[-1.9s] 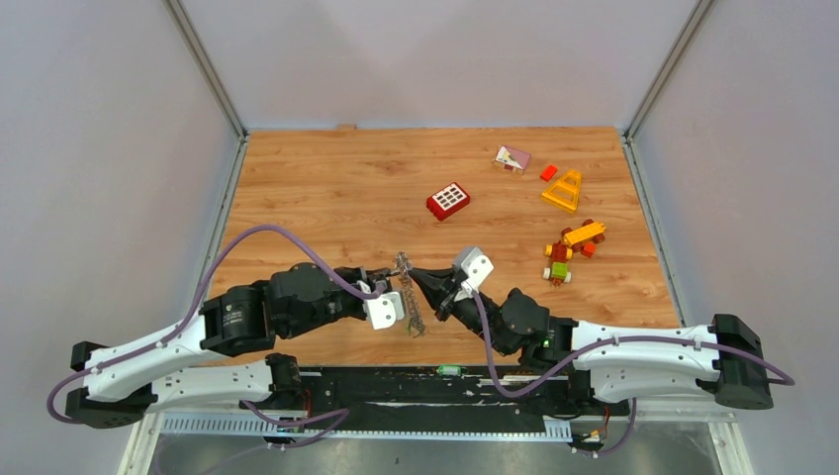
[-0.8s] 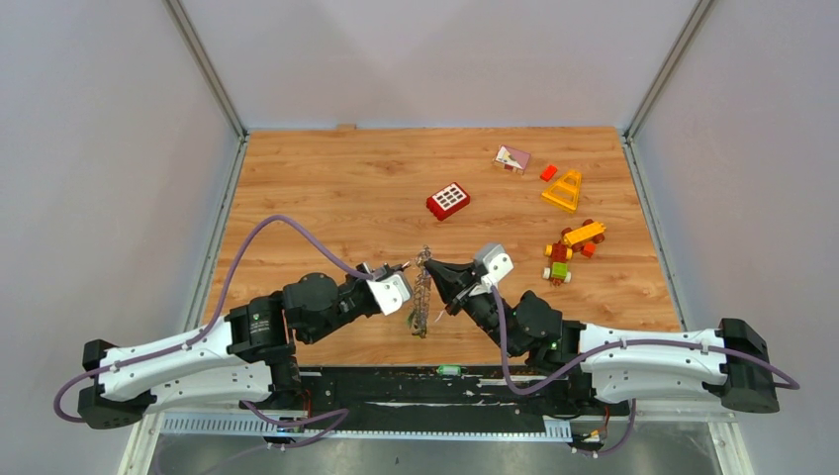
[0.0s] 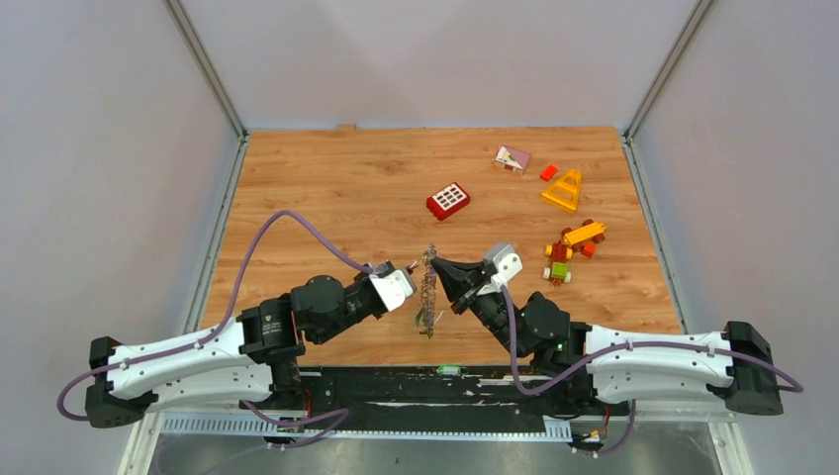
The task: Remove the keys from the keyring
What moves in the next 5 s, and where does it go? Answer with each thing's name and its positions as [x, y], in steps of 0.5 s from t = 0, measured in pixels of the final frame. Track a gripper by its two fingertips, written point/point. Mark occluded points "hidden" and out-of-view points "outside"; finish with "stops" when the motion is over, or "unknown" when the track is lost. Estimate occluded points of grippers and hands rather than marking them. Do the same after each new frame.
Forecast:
large metal keyring with keys: [427, 290] [436, 287] [439, 287] [438, 294] [430, 312] [422, 300] [417, 300] stops
robot's left gripper: [411, 269]/[411, 269] [419, 273]/[419, 273] [424, 274]/[424, 274] [429, 276]/[429, 276] [424, 292]/[424, 292] [415, 282]/[415, 282] [410, 281]/[410, 281] stops
robot's right gripper: [434, 258]/[436, 257] [441, 260]/[442, 259] [445, 262]/[446, 261] [447, 261]/[448, 260] [454, 249]/[456, 248] [446, 269]/[455, 260] [423, 287]/[432, 276] [418, 293]/[426, 283] [421, 283]/[430, 275] [416, 285]/[423, 277] [418, 283]/[423, 278]

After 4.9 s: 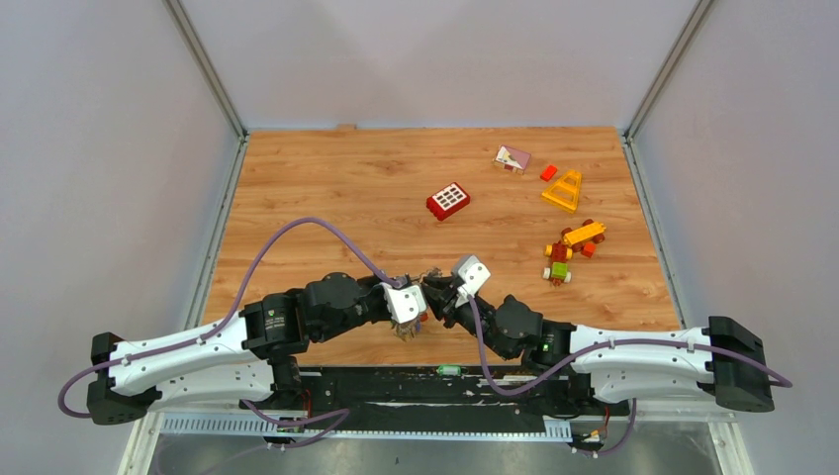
large metal keyring with keys: [416, 303] [417, 303] [417, 302] [417, 300] [420, 297] [427, 294] [437, 294] [442, 305] [441, 308] [437, 314] [433, 321]
robot's left gripper: [409, 280]/[409, 280] [409, 279]/[409, 279] [408, 277]/[408, 277] [407, 275]/[407, 275] [406, 273]/[406, 273] [412, 276]/[412, 276] [423, 283]/[423, 283] [429, 289]/[429, 289] [432, 294]/[432, 294] stops
robot's right gripper: [418, 283]/[423, 278] [419, 281]/[421, 280] [420, 280]/[421, 278] [421, 275]/[422, 274] [423, 271]/[424, 270] [435, 267]/[436, 267] [442, 269]/[444, 268] [446, 278]/[448, 276] [439, 289]/[440, 287] [430, 302]/[431, 300] [427, 308]/[428, 306]

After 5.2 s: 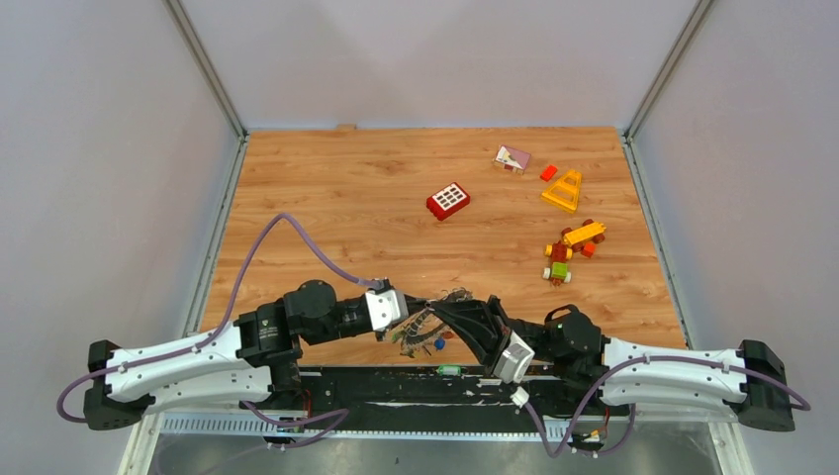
large metal keyring with keys: [431, 324] [433, 324] [442, 324] [436, 327] [442, 323] [438, 327] [437, 330] [437, 332] [437, 334] [439, 338] [440, 342]
robot's left gripper: [429, 301]/[429, 302] [418, 294]/[422, 307] [404, 289]/[410, 311] [400, 284]/[404, 304] [414, 299]/[414, 307] [426, 306]/[427, 312] [430, 308]/[430, 308] [437, 315]/[437, 315] [430, 307]/[431, 310] [423, 307]/[424, 323] [427, 309]/[428, 326]

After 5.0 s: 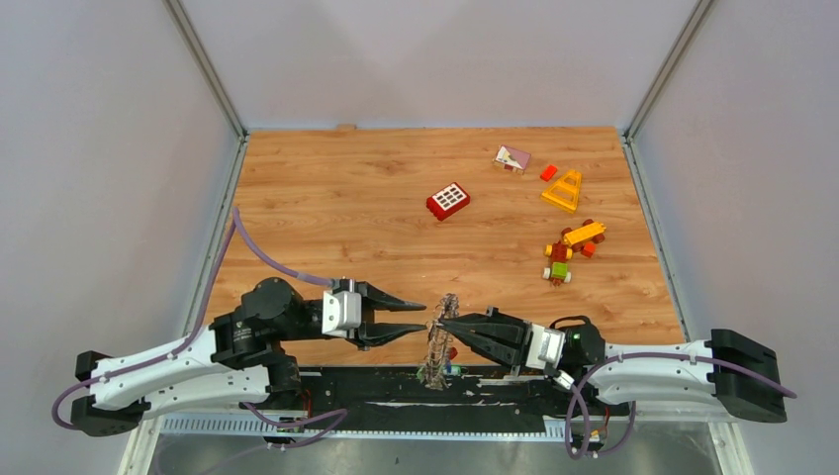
robot's left gripper: [428, 309]/[428, 325] [432, 312]/[432, 320] [435, 317]/[435, 321] [438, 323]/[438, 323] [442, 324]/[442, 324] [443, 315]/[443, 332] [421, 302]/[423, 332] [430, 311]/[430, 328] [431, 312]/[432, 325] [435, 320]/[435, 322] [434, 321]/[434, 321]

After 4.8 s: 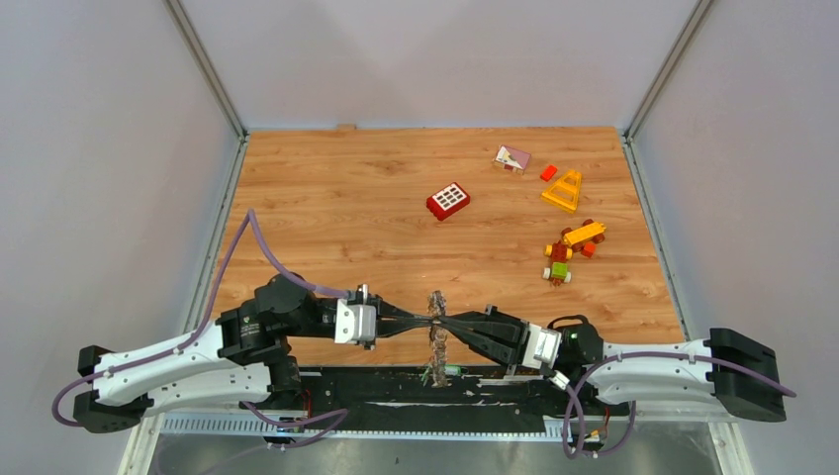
large metal keyring with keys: [438, 340] [431, 339] [414, 331] [415, 331] [411, 334] [409, 331] [413, 333] [414, 333] [417, 332] stops
robot's left gripper: [435, 322]/[435, 322] [426, 321]/[426, 321] [417, 311]/[417, 311] [411, 312]/[411, 312] [410, 311]/[410, 311] [410, 312]/[410, 312] [412, 312]/[412, 312] [410, 299]/[410, 311] [413, 305]/[414, 322] [414, 303]/[415, 321] [417, 313]/[417, 314]
robot's right gripper: [436, 320]/[437, 318] [454, 328]/[458, 313] [437, 321]/[438, 308] [421, 325]/[422, 313] [411, 317]/[413, 308] [412, 316]/[413, 308] [412, 312]/[413, 310] [415, 316]/[416, 314] [419, 312]/[419, 310] stops

